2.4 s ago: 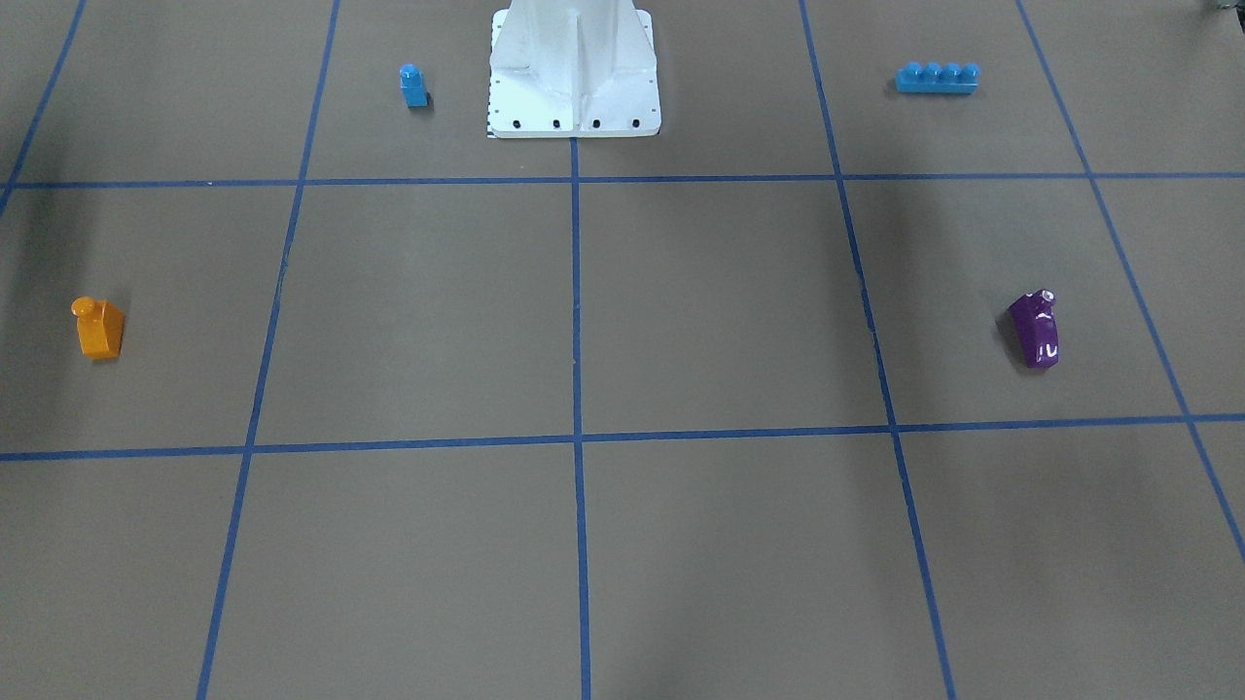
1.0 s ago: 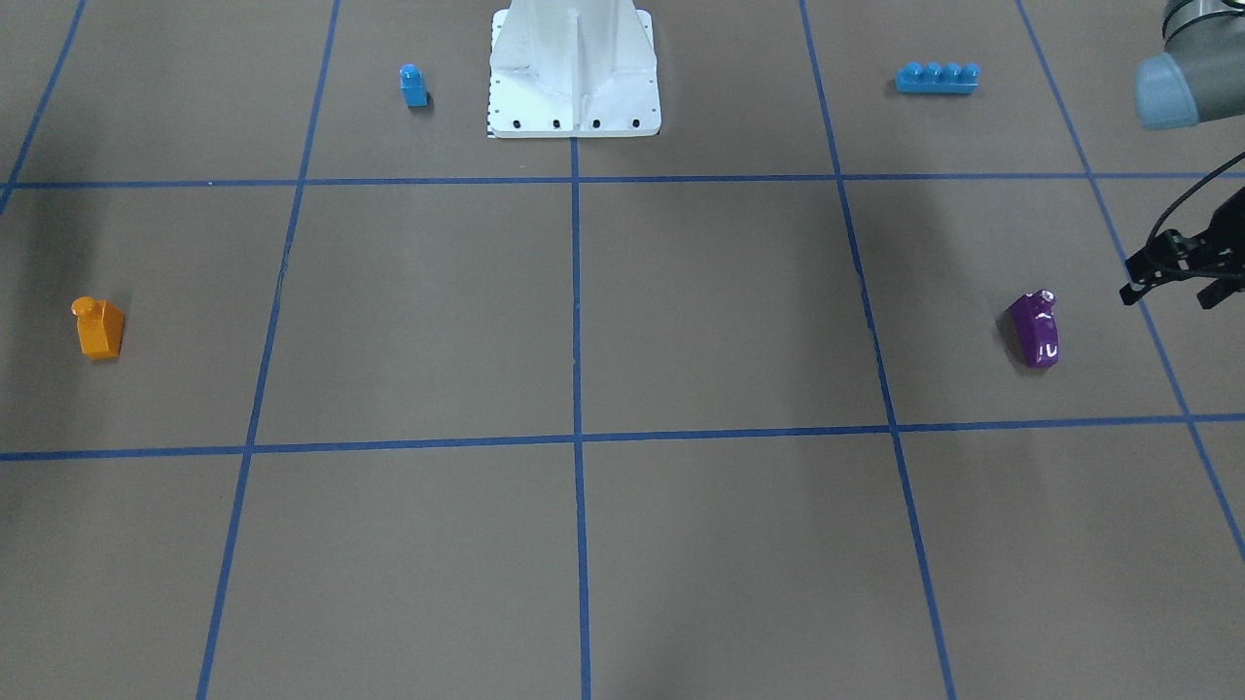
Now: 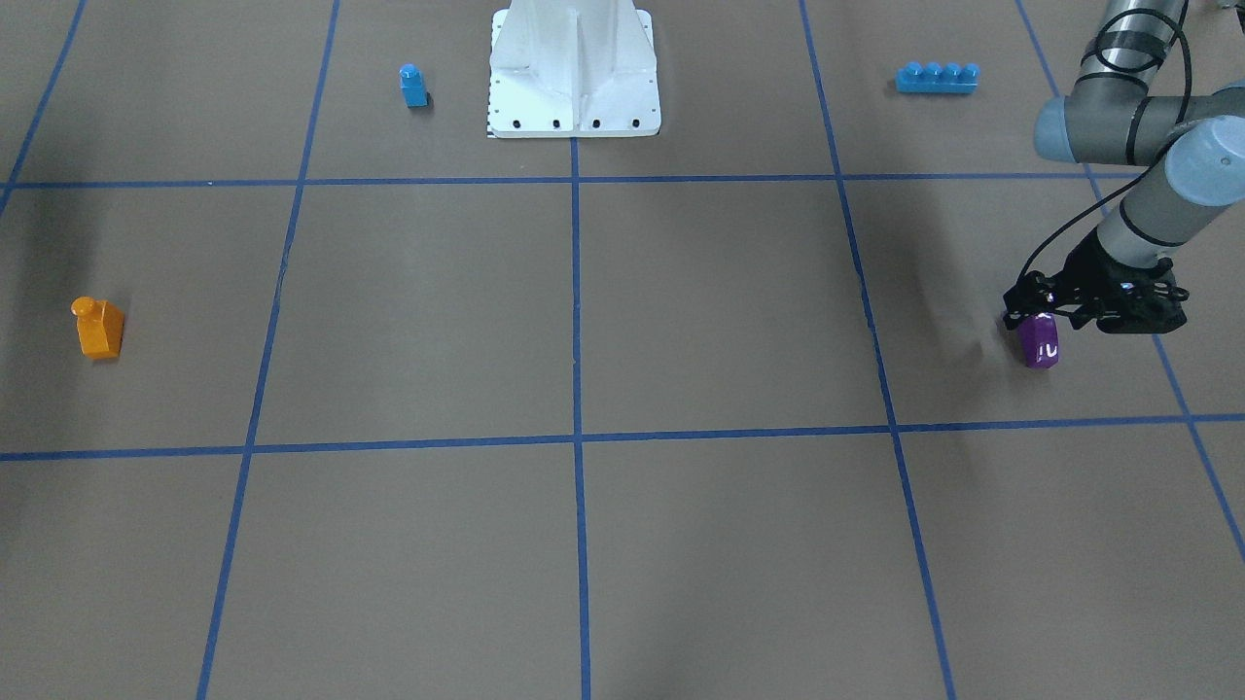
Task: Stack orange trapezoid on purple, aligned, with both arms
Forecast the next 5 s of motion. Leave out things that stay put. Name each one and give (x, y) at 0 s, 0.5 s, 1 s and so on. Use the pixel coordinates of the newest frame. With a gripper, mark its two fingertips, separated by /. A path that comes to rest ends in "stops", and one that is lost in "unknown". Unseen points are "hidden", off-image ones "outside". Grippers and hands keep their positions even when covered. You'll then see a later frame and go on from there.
purple trapezoid block: (1035, 329) (1028, 332) (1016, 335) (875, 343) (734, 351) (605, 361) (580, 369) (568, 362) stops
robot's left gripper: (1069, 326)/(1009, 326) (1052, 327)/(1012, 327) (1027, 329)/(1004, 329) (922, 348)/(898, 342) (747, 354)/(722, 345) (625, 355)/(602, 343) (599, 366)/(576, 354) (585, 362)/(563, 349) (588, 369)/(531, 337) (613, 367)/(542, 333) (647, 342)/(569, 310)
robot's right gripper: outside outside outside outside outside outside outside outside outside outside (35, 315)/outside

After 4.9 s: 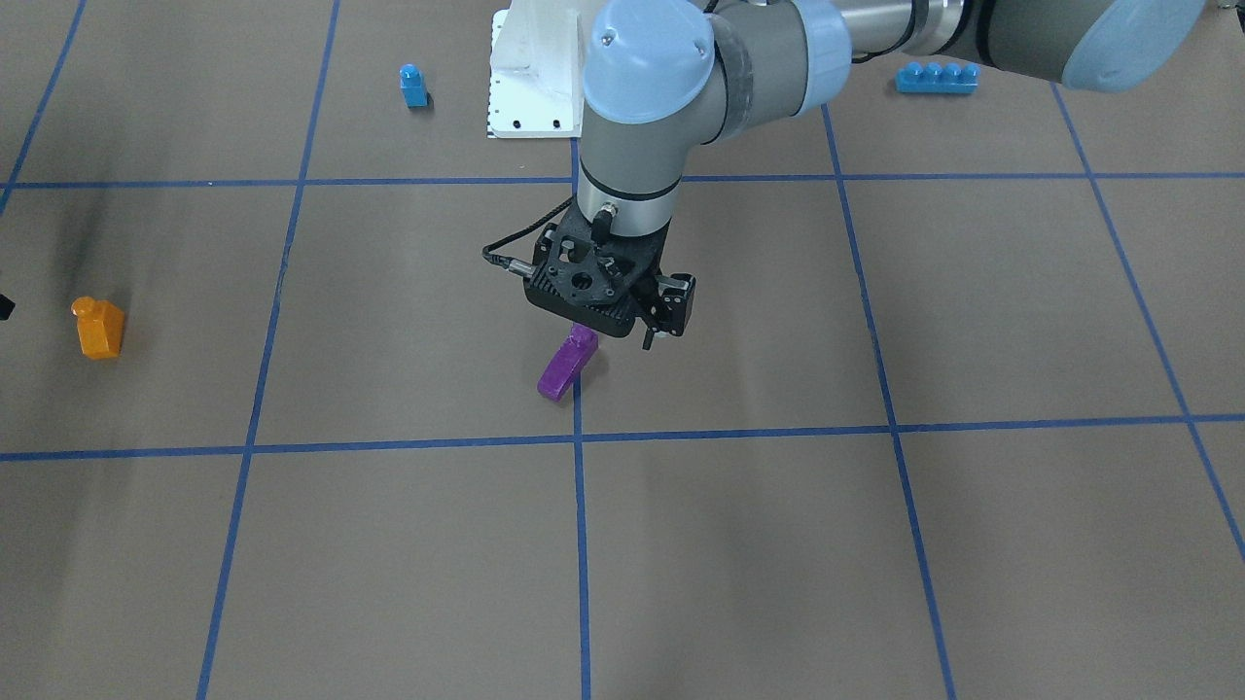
orange trapezoid block: (97, 329) (97, 329) (97, 329) (97, 329) (98, 329) (109, 330) (120, 332) (194, 344) (346, 347) (497, 330) (561, 325)
robot's left gripper: (643, 344)/(565, 312) (661, 335)/(583, 303) (664, 335)/(586, 303) (667, 334)/(589, 303) (667, 334)/(590, 303) (669, 334)/(591, 303) (672, 330)/(593, 299) (739, 344)/(654, 315) (987, 384)/(898, 357) (1213, 353)/(1121, 333) outside/(1172, 334)
robot's right gripper: (17, 317)/outside (98, 311)/(23, 319) (130, 310)/(57, 318) (134, 316)/(63, 324) (132, 326)/(80, 332) (131, 328)/(88, 333) (139, 330)/(113, 333) (198, 345)/(168, 347) (404, 353)/(374, 348) (535, 329)/(507, 321) (590, 337)/(565, 324)

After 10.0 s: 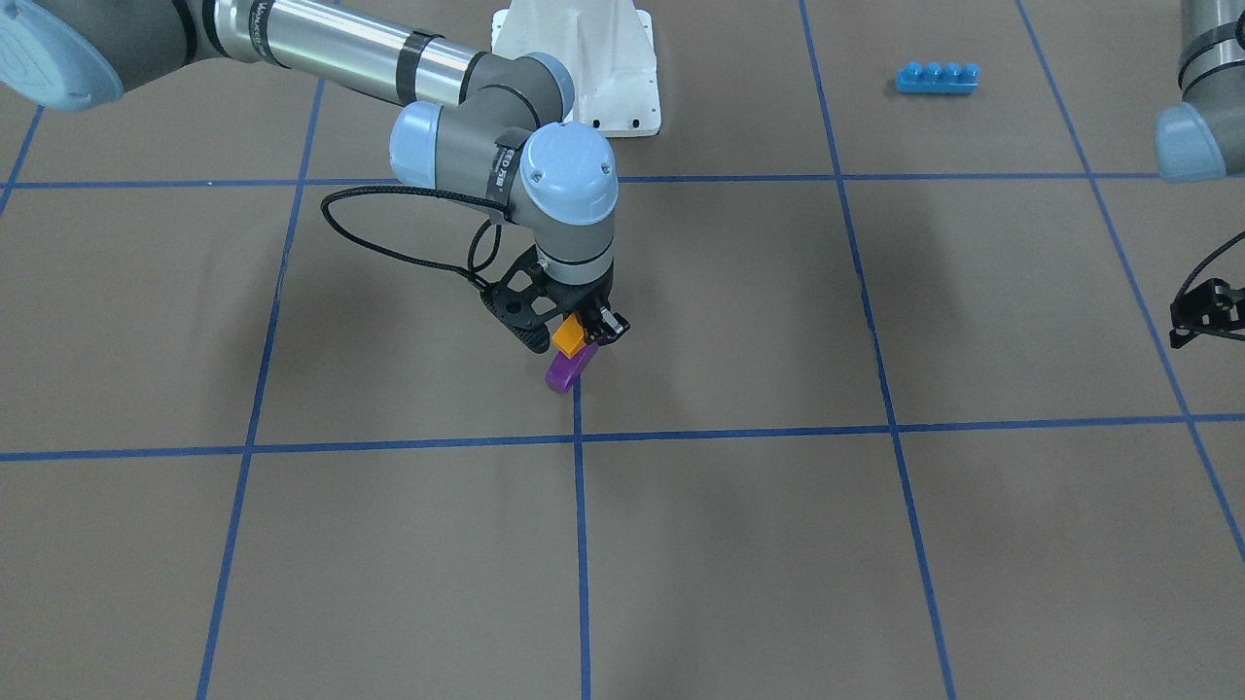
robot's left gripper: outside/(1177, 342) outside/(1176, 342) outside/(1176, 343) outside/(1176, 343) outside/(1176, 343) outside/(1177, 341) outside/(1176, 338) outside/(1183, 333) outside/(1232, 316) outside outside
robot's right gripper: (597, 344)/(579, 327) (598, 344)/(579, 328) (597, 344)/(579, 327) (612, 354)/(574, 321) (587, 364)/(527, 318) (303, 389)/(221, 358) outside outside outside outside outside

